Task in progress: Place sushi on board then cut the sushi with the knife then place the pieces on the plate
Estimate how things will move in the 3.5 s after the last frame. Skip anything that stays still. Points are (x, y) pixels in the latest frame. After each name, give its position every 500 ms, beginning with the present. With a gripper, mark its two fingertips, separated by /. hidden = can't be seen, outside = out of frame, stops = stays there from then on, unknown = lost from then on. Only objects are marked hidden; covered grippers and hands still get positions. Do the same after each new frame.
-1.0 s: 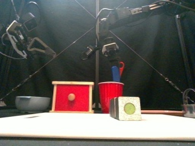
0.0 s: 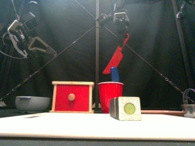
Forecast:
red plastic knife: (116, 57) (121, 37) (125, 44) (125, 49) (120, 54) (116, 57) (115, 60) (115, 61)
left gripper: (56, 55)/(35, 58) (58, 40)/(35, 48) (61, 34)/(40, 40) (68, 34)/(51, 35) (78, 42)/(72, 33) (83, 55)/(87, 45) (79, 62)/(95, 58) (78, 64)/(96, 63)
right gripper: (122, 46)/(120, 45) (131, 28)/(129, 27) (139, 37)/(138, 35) (143, 44)/(141, 42) (138, 49)/(137, 47) (134, 52)/(134, 50) (133, 55)/(133, 53) (133, 56)/(133, 54)

